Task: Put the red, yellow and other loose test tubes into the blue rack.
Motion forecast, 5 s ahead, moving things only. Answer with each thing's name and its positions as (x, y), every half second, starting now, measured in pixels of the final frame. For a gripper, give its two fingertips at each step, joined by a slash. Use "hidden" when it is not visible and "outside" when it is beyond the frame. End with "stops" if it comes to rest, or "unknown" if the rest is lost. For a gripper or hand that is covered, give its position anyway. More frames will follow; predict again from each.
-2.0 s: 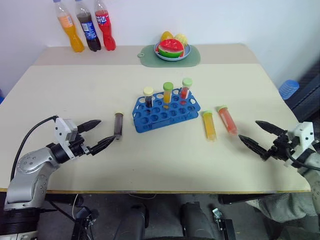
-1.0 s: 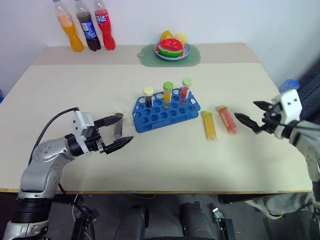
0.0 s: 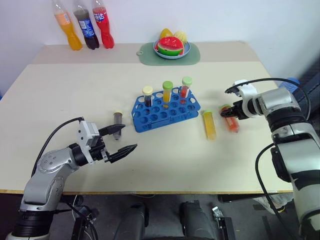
red test tube with green cap: (230, 119) (214, 103) (198, 87) (191, 95) (190, 100) (189, 102) (191, 103) (191, 103) (190, 103) stops
yellow test tube with green cap: (210, 125) (210, 125) (210, 125) (205, 125) (203, 125) (206, 125) (209, 125) (205, 123) (187, 112) (169, 100) (163, 97)
left gripper: (126, 125)/(138, 145) (124, 123)/(136, 142) (122, 122)/(134, 140) (119, 123)/(133, 141) (119, 124)/(133, 141) (122, 124)/(135, 142) (128, 125)/(140, 143) (134, 125)/(147, 145) (133, 125)/(145, 144) (131, 125)/(144, 143) (128, 126)/(141, 143)
right gripper: (221, 115)/(233, 107) (207, 96)/(219, 92) (192, 78)/(205, 77) (185, 85)/(197, 84) (179, 90)/(191, 84) (186, 102)/(203, 94) (202, 115)/(219, 108) (196, 119)/(212, 111) (179, 107)/(193, 100) (161, 95)/(173, 89) (156, 91)/(167, 86)

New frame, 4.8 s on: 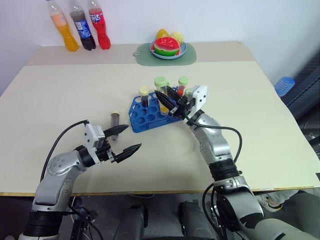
red test tube with green cap: (188, 103) (188, 103) (188, 103) (188, 103) (187, 103) (188, 103) (190, 103) (190, 103) (192, 103) (193, 103) (196, 103)
yellow test tube with green cap: (162, 97) (165, 97) (167, 98) (168, 99) (166, 102) (168, 105) (170, 107) (170, 107) (173, 107) (173, 107) (176, 107)
dark test tube with cream cap: (115, 125) (115, 126) (115, 126) (114, 126) (114, 127) (114, 126) (115, 126) (115, 126) (117, 125) (120, 112) (139, 106)
left gripper: (129, 125)/(142, 143) (126, 126)/(140, 143) (124, 126)/(138, 143) (124, 126)/(138, 143) (123, 125)/(138, 143) (117, 118)/(133, 131) (99, 109)/(120, 110) (102, 108)/(121, 111) (114, 113)/(124, 115) (120, 104)/(126, 106) (140, 99)/(145, 102)
right gripper: (154, 91)/(166, 86) (157, 91)/(169, 87) (160, 92)/(172, 88) (161, 93)/(172, 90) (159, 97)/(171, 93) (159, 106)/(172, 94) (174, 130)/(186, 111) (189, 140)/(194, 115) (187, 137)/(192, 112) (186, 135)/(193, 110) (186, 138)/(196, 117)

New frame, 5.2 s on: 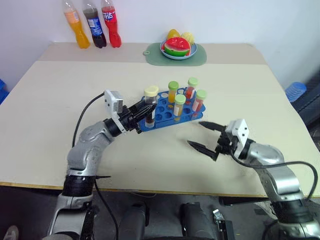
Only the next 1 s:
red test tube with green cap: (198, 103) (194, 103) (191, 103)
yellow test tube with green cap: (178, 107) (174, 107) (172, 108)
right gripper: (187, 140)/(198, 122) (191, 148)/(204, 131) (191, 147)/(206, 132)

